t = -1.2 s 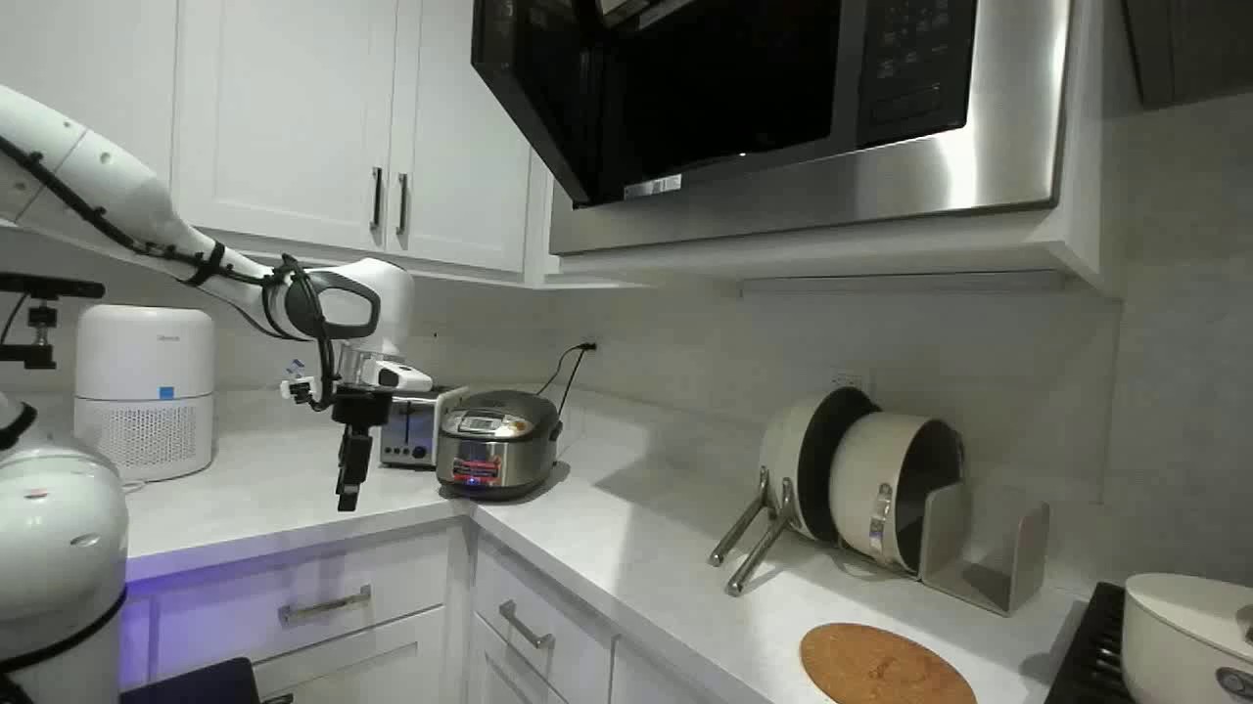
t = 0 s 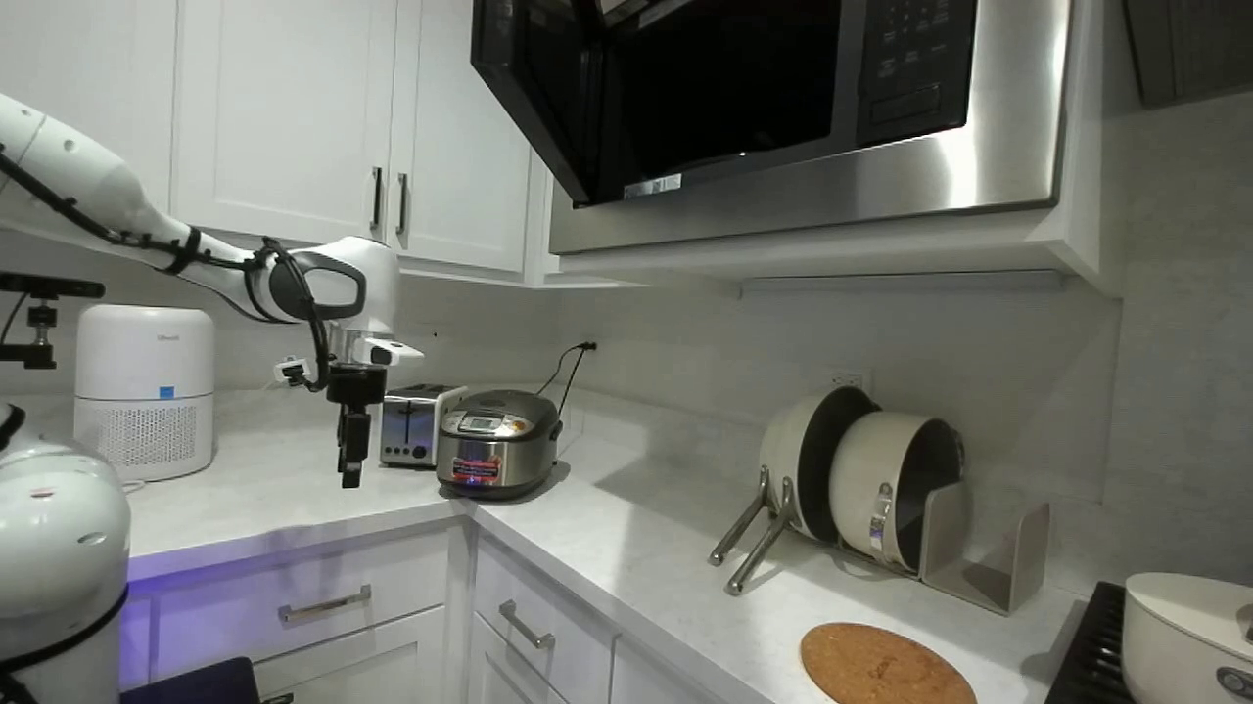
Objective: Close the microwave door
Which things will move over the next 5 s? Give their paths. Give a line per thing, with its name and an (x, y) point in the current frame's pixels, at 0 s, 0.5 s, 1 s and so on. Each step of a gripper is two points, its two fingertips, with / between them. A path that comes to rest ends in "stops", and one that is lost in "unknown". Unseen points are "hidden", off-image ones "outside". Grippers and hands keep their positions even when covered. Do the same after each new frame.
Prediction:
gripper: (354, 486)/(347, 472) (350, 402)/(338, 392) (349, 313)/(335, 308) (379, 247)/(367, 246) (403, 216)/(400, 216) (437, 199)/(437, 199) (457, 156)/(457, 156) (451, 108)/(451, 108) (461, 82)/(461, 82) (503, 106)/(503, 106) (528, 123)/(528, 123)

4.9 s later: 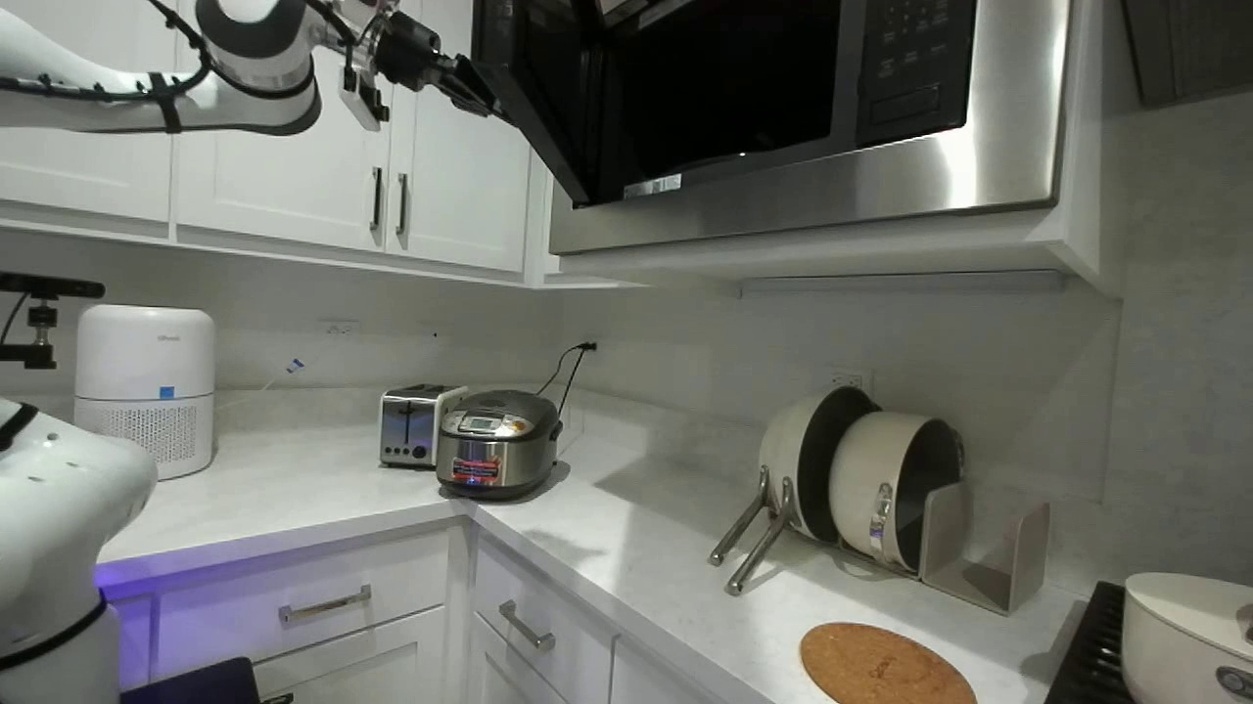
black microwave door: (542, 78) (548, 76) (574, 74) (592, 74) (610, 74) (625, 75) (632, 75) (640, 76) (655, 78) (675, 80) (695, 82)
gripper: (523, 119)/(523, 120) (541, 123)/(541, 123) (555, 116)/(555, 116) (566, 115)/(566, 115) (588, 96)/(588, 96) (611, 101)/(611, 101) (625, 87)/(625, 88) (637, 74)/(637, 74) (652, 106)/(652, 106) (652, 144)/(651, 144) (664, 134)/(664, 134)

